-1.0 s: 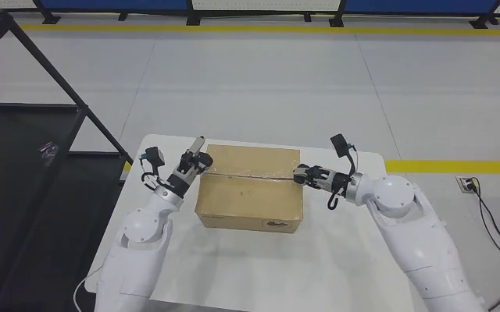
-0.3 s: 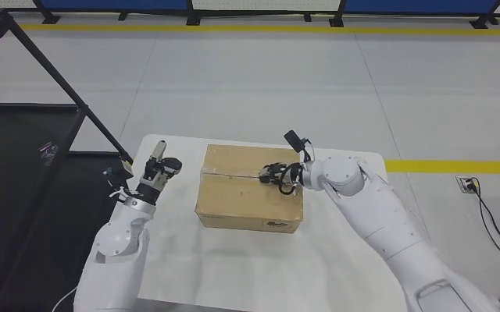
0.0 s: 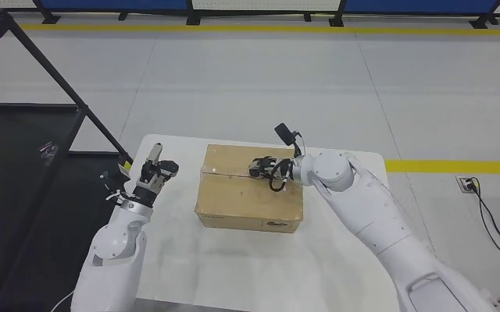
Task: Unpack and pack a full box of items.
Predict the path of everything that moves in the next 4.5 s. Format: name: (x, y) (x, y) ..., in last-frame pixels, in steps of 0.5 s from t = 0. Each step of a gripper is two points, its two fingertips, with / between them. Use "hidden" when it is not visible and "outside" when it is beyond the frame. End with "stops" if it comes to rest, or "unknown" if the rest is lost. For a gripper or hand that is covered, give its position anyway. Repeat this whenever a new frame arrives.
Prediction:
robot's right gripper: (248, 165)/(248, 166) (239, 173)/(240, 173) (223, 174)/(223, 174) (213, 178)/(213, 178) (232, 173)/(232, 173) (250, 171)/(250, 171) (264, 171)/(264, 171) (285, 175)/(285, 175) (303, 177)/(303, 178) (318, 174)/(318, 175)

